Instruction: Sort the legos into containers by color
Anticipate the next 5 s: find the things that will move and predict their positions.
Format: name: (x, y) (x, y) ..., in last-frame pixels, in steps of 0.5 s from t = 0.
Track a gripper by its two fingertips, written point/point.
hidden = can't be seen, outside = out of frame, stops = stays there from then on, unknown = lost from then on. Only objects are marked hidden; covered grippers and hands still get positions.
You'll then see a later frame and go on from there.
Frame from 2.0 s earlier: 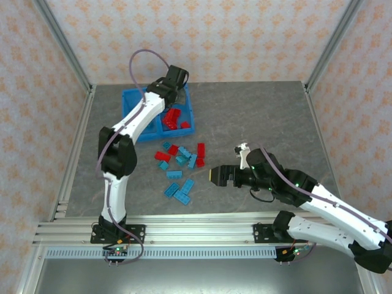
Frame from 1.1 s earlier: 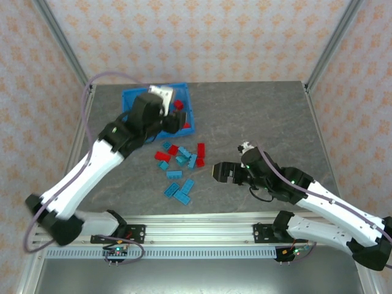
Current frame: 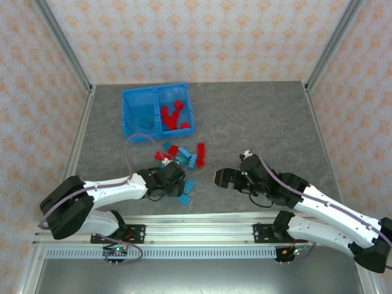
long blue lego brick: (171, 190) hidden hidden hidden (147, 110) hidden (145, 108) stops
robot's left gripper: (166, 184)/(180, 187) (168, 180)/(174, 181) (134, 121)/(141, 119) (138, 95)/(144, 94) (136, 104)/(147, 100) (155, 125)/(168, 122) (176, 183)/(193, 190) (174, 192)/(191, 202) (177, 187)/(189, 193) (143, 126)/(157, 125) (131, 108)/(143, 103)
robot's right gripper: (217, 177)/(237, 182) (216, 178)/(235, 182) (213, 175)/(233, 178) (206, 168)/(225, 168) (203, 164)/(222, 163) (212, 160)/(232, 161) (213, 164)/(233, 167) (214, 166)/(233, 169) (212, 169)/(232, 172) stops

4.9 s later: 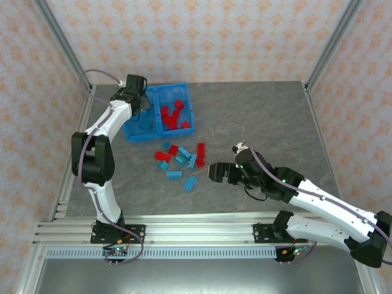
long blue lego brick: (190, 183) (190, 183) (190, 183) hidden hidden hidden hidden hidden (147, 105) stops
robot's left gripper: (131, 107)/(143, 103) (135, 106)/(150, 100) (163, 131)/(181, 132) (184, 182)/(197, 188) (187, 183)/(193, 187) (175, 143)/(182, 144) (132, 101)/(138, 99) (131, 100)/(141, 98) (126, 88)/(144, 85) (173, 158)/(180, 183) (174, 170)/(174, 197)
robot's right gripper: (211, 170)/(232, 171) (209, 169)/(230, 170) (210, 169)/(230, 170) (219, 169)/(238, 171) (224, 173)/(243, 176) (221, 172)/(240, 175) (217, 172)/(236, 174) (215, 171)/(235, 173) (212, 168)/(233, 169) (196, 143)/(218, 146) (196, 149)/(207, 149)

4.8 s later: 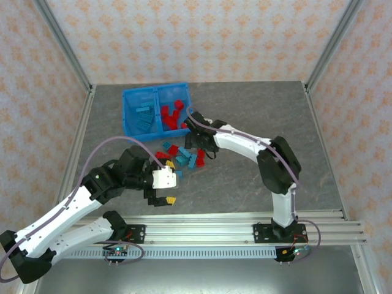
long red lego brick: (201, 150) hidden hidden hidden hidden (181, 113) (181, 113) (181, 113) hidden hidden hidden
robot's left gripper: (174, 170)/(175, 197) (174, 170)/(173, 197) (164, 159)/(171, 186) (141, 141)/(159, 162) (138, 140)/(157, 160) (139, 140)/(157, 161) (141, 141)/(158, 162) (150, 146)/(162, 169) (153, 148)/(164, 172) (157, 152)/(166, 177) (112, 132)/(139, 142)
robot's right gripper: (191, 144)/(210, 145) (200, 149)/(205, 149) (183, 127)/(188, 128) (173, 109)/(177, 109) (169, 108)/(179, 107) (185, 127)/(197, 126) (205, 169)/(219, 166) (195, 166)/(206, 162) (199, 163)/(206, 161) (191, 142)/(197, 141) (167, 109)/(172, 108)

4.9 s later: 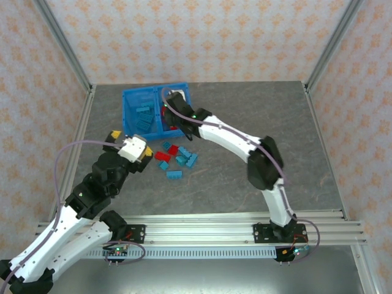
long blue lego brick: (174, 175) (174, 175) (174, 175) (174, 175) hidden hidden hidden hidden hidden (142, 126) (142, 126)
long blue lego brick: (143, 126) (143, 126) (143, 126) (143, 126) (143, 126) (143, 126) hidden (143, 126) (142, 128) hidden (137, 131)
robot's left gripper: (122, 133)/(147, 147) (104, 129)/(132, 134) (123, 130)/(147, 138) (149, 160)/(172, 161) (162, 176)/(183, 175) (169, 173)/(182, 172) (155, 147)/(170, 144) (127, 112)/(139, 105) (131, 110)/(146, 101) (154, 115)/(174, 110) (177, 156)/(191, 160)
robot's right gripper: (169, 114)/(175, 114) (164, 106)/(174, 105) (176, 119)/(193, 117) (211, 182)/(229, 179) (212, 183)/(230, 183) (212, 184)/(231, 184) (214, 183)/(231, 183) (218, 181)/(234, 182) (227, 181)/(242, 183) (220, 177)/(235, 179) (221, 178)/(236, 181)

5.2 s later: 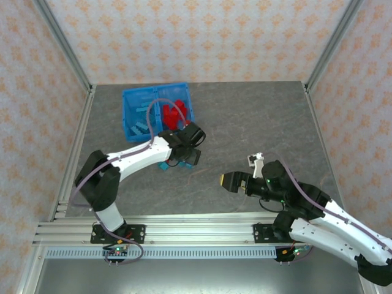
long blue lego brick: (192, 160) (192, 161) hidden hidden hidden (142, 113) stops
sloped blue lego brick: (181, 160) (181, 161) (180, 166) (179, 168) (179, 168) (179, 168) hidden hidden hidden hidden hidden
robot's left gripper: (181, 153)/(194, 157) (188, 156)/(196, 160) (190, 163)/(197, 166) (192, 161)/(196, 163) (140, 100)/(146, 99) (132, 105)/(143, 103) (141, 123)/(154, 120) (170, 167)/(185, 168) (174, 165)/(188, 167) (178, 165)/(187, 166) (172, 156)/(184, 158)
robot's right gripper: (221, 179)/(237, 181) (226, 179)/(241, 182) (226, 179)/(242, 182) (227, 179)/(242, 183) (227, 179)/(242, 183) (227, 180)/(243, 183) (224, 180)/(241, 183) (223, 181)/(240, 185) (226, 184)/(243, 188) stops

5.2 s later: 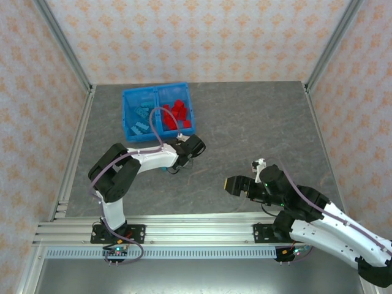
robot's left gripper: (176, 159)/(184, 160) (175, 148)/(182, 149) (128, 92)/(135, 90) (132, 107)/(139, 106) (125, 110)/(138, 106) (151, 165)/(167, 166) (153, 168)/(172, 170) (161, 164)/(172, 165) (151, 152)/(161, 152) (126, 107)/(136, 105) (128, 105)/(143, 101)
robot's right gripper: (226, 184)/(242, 188) (224, 183)/(240, 187) (223, 180)/(238, 183) (224, 181)/(239, 184) (221, 181)/(236, 184) (219, 180)/(235, 184) (221, 181)/(236, 185) (223, 181)/(238, 186) stops

